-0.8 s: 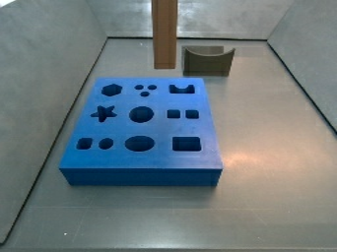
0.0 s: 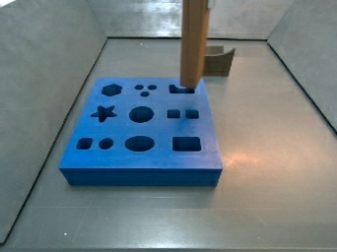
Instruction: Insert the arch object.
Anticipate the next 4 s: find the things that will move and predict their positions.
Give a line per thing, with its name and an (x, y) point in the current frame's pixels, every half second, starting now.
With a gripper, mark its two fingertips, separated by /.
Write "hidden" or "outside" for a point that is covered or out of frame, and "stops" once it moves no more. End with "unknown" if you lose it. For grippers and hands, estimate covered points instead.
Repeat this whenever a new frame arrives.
brown arch peg: (194, 35) (197, 35) (198, 37) (192, 41) (187, 44) (185, 51) (185, 59) (185, 67) (185, 68)
robot gripper: (210, 8)/(184, 4) (211, 11)/(191, 5) (208, 15)/(193, 9) (199, 22)/(191, 15) (190, 29)/(188, 22) (187, 37)/(187, 29) (186, 46)/(186, 38) (186, 55)/(186, 47) (186, 57)/(186, 49)

